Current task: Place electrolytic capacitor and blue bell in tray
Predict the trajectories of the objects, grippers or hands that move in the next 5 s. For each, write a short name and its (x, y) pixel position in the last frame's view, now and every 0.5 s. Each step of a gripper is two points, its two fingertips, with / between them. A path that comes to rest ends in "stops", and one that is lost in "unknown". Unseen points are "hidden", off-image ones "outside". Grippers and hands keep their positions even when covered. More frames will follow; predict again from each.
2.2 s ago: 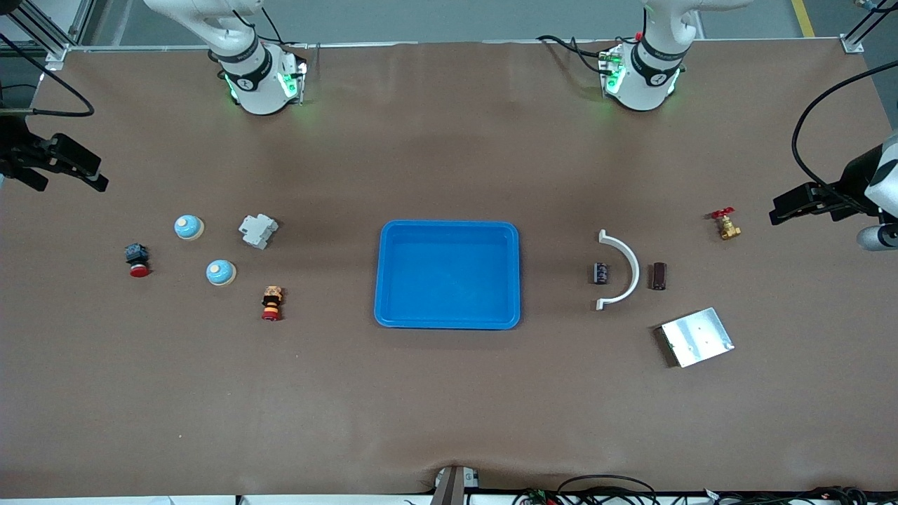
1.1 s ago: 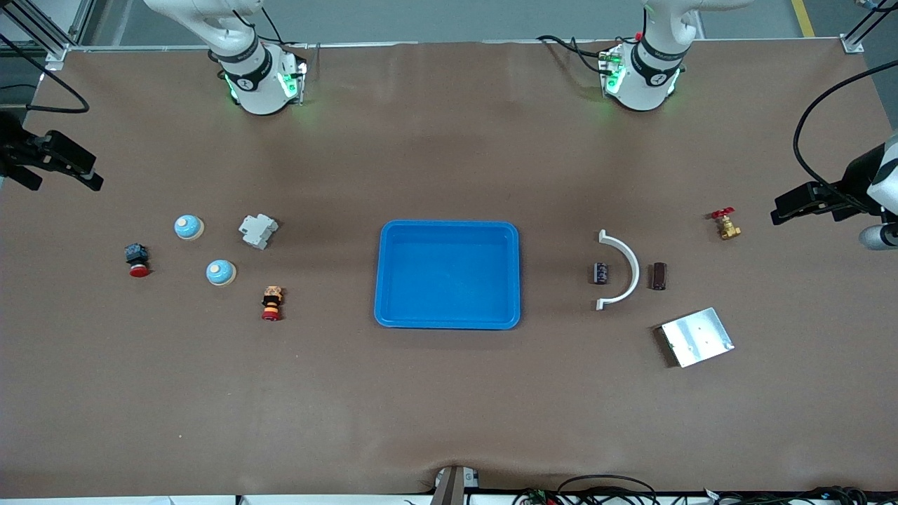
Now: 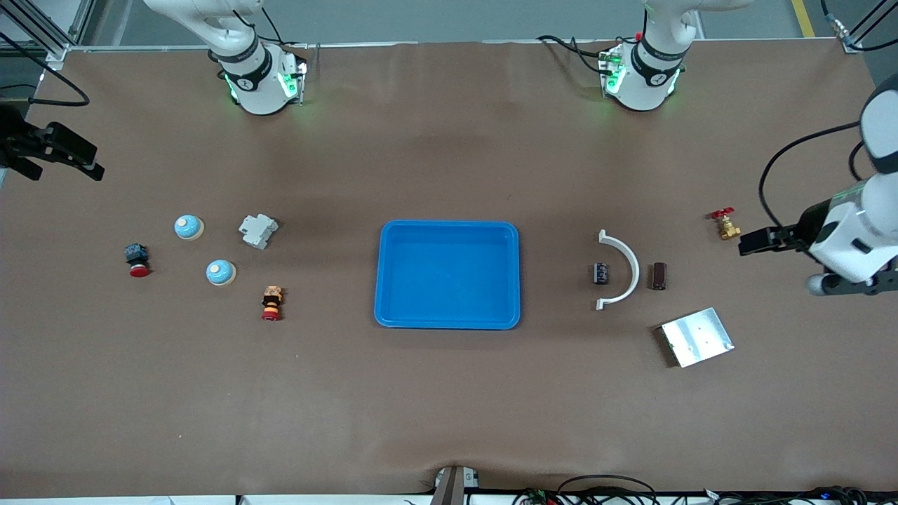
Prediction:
dark brown cylindrical capacitor: (658, 275) (658, 275) (658, 275) (658, 275) (658, 275) (658, 275) (658, 275) (658, 275) (658, 275) (652, 271) (639, 261)
robot's left gripper: (743, 250)/(794, 246) (715, 277)/(762, 273) (683, 291)/(725, 287) (653, 288)/(694, 288) (645, 281)/(683, 283) (649, 274)/(686, 277) (649, 270)/(686, 274) (646, 269)/(682, 272) (645, 273)/(679, 276) (654, 276)/(666, 277) (659, 278)/(671, 279)
robot's right gripper: (43, 176)/(100, 176) (41, 173)/(99, 174) (41, 173)/(98, 173) (41, 173)/(99, 173) (42, 174)/(99, 174) (50, 191)/(106, 188) (64, 213)/(112, 206) (101, 223)/(143, 216) (124, 222)/(164, 216) (145, 218)/(182, 214) (154, 221)/(191, 217)

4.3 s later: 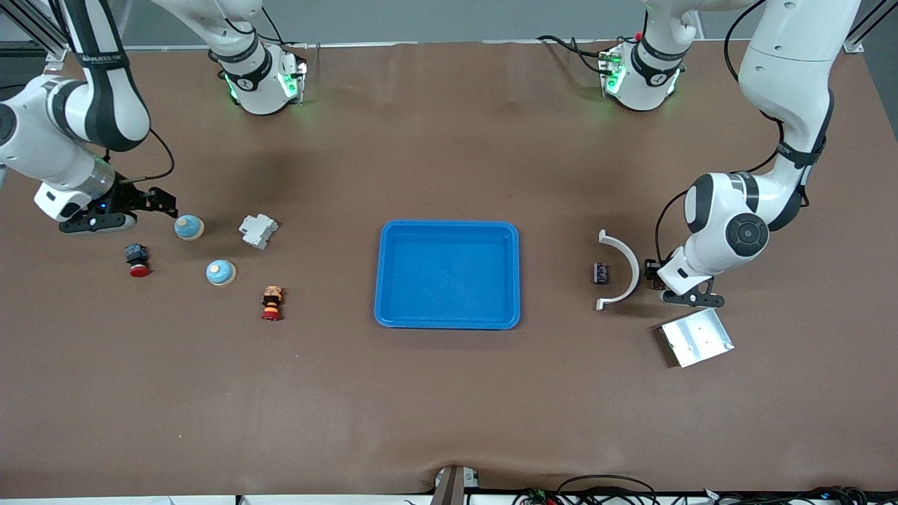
blue bell: (188, 226) (188, 226) (188, 226) (188, 226) (189, 227) (190, 227) (195, 224) (214, 210) (272, 197) (326, 202) (371, 219)
dark brown cylindrical capacitor: (658, 275) (645, 266) (633, 256) (619, 247) (556, 242) (515, 253) (488, 261) (482, 262) hidden hidden hidden
robot's left gripper: (649, 275)/(672, 277) (655, 277)/(667, 278) (661, 271)/(673, 271) (620, 254)/(633, 252) (557, 248)/(569, 244) (510, 255)/(521, 252) (494, 262)/(505, 258) (484, 262)/(494, 256) (483, 260)/(491, 252) (486, 259)/(493, 251) (481, 267)/(502, 246)
robot's right gripper: (136, 220)/(174, 215) (149, 219)/(186, 215) (164, 224)/(199, 221) (167, 225)/(201, 221) (170, 227)/(204, 224) (173, 228)/(204, 224) (184, 224)/(207, 222) (201, 205)/(226, 206) (264, 190)/(289, 197) (338, 191)/(362, 202) (388, 214)/(409, 228)

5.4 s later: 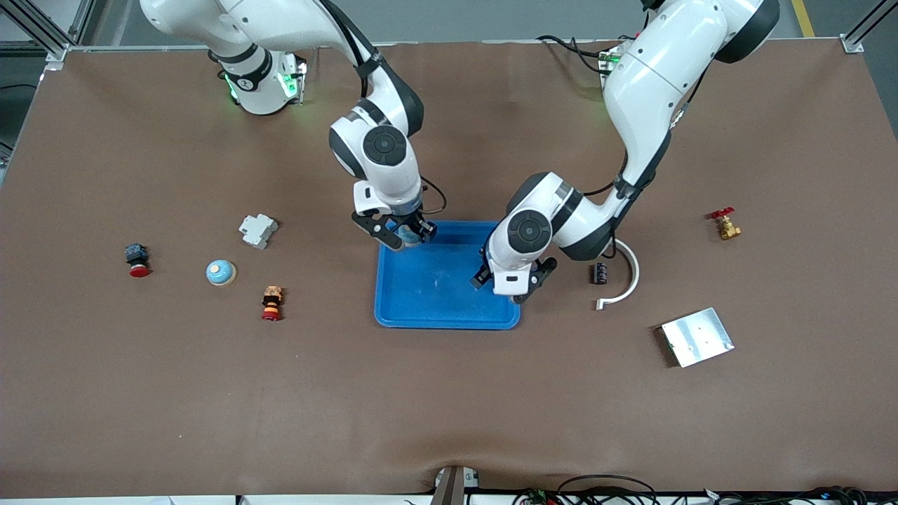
blue bell: (407, 233) (411, 245) (415, 252) stops
robot's left gripper: (482, 278)/(506, 252) (500, 283)/(528, 259) (528, 284)/(564, 270) (561, 272)/(599, 268) (568, 268)/(605, 269) (579, 268)/(615, 269) (578, 270)/(613, 271) (579, 270)/(615, 271) (580, 271)/(611, 272) (588, 273)/(601, 274) (592, 283)/(605, 282)
robot's right gripper: (403, 225)/(423, 239) (408, 239)/(427, 253) (407, 244)/(426, 258) (408, 246)/(428, 260) (399, 236)/(429, 255) (363, 244)/(398, 260) (291, 249)/(329, 260) (247, 257)/(284, 260) (215, 263)/(252, 262) (190, 265)/(226, 262) (198, 271)/(234, 268)

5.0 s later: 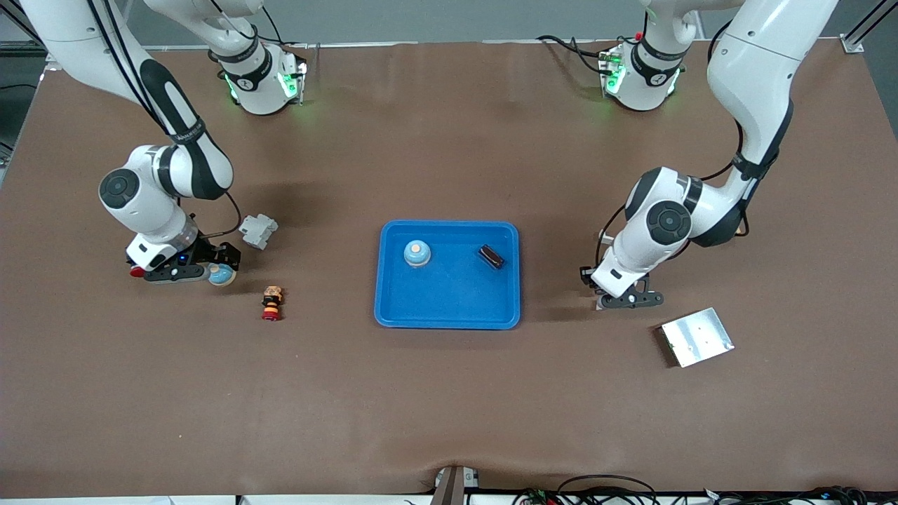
blue bell: (220, 272) (221, 272) (221, 272) (223, 272) (232, 268) (266, 260) (317, 256) (363, 262) (390, 275) (402, 285) (407, 290)
robot's left gripper: (593, 284)/(606, 283) (579, 290)/(592, 286) (549, 299)/(559, 291) (520, 308)/(527, 296) (498, 305)/(504, 294) (486, 298)/(492, 286) (487, 298)/(493, 287) (486, 299)/(493, 286) (481, 309)/(498, 280) (490, 331)/(508, 299) (543, 337)/(565, 304)
robot's right gripper: (199, 271)/(234, 268) (200, 273)/(236, 270) (202, 275)/(237, 271) (209, 276)/(233, 274) (215, 273)/(240, 271) (252, 257)/(278, 259) (304, 253)/(330, 258) (357, 256)/(382, 264) (377, 270)/(402, 279) (388, 281)/(412, 290) (393, 284)/(416, 293)

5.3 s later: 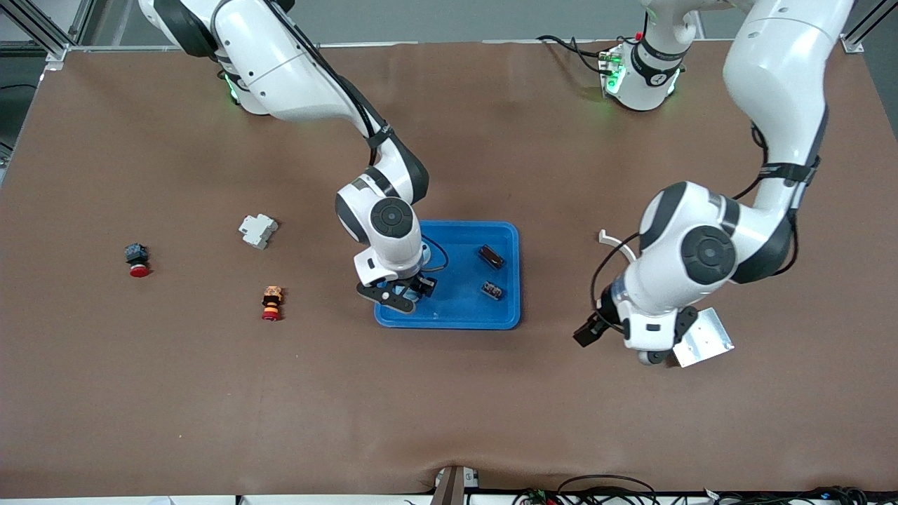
robot's left gripper: (582, 335)/(609, 305) (635, 311)/(671, 293) (686, 292)/(728, 289) (754, 286)/(804, 286) (787, 276)/(843, 274) (796, 255)/(852, 251) (796, 255)/(852, 251) (792, 256)/(848, 252) (787, 256)/(843, 251) stops
robot's right gripper: (397, 285)/(420, 295) (400, 286)/(423, 295) (403, 286)/(426, 296) (398, 284)/(431, 298) (391, 287)/(426, 303) (352, 295)/(391, 307) (305, 300)/(348, 309) (211, 306)/(259, 312) (106, 293)/(155, 295) (76, 252)/(129, 253) (45, 225)/(99, 228)

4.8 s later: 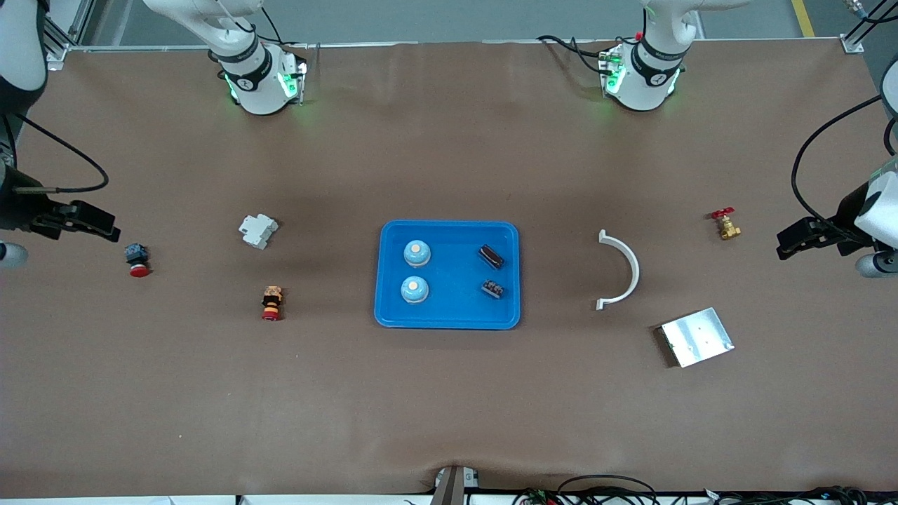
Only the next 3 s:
robot's left gripper: (781, 256)/(837, 251) (781, 256)/(836, 251) (795, 228)/(852, 223) (793, 206)/(853, 202) stops
robot's right gripper: (61, 234)/(116, 236) (40, 213)/(94, 218) (44, 205)/(97, 209) (31, 204)/(88, 209) (24, 206)/(82, 210) stops

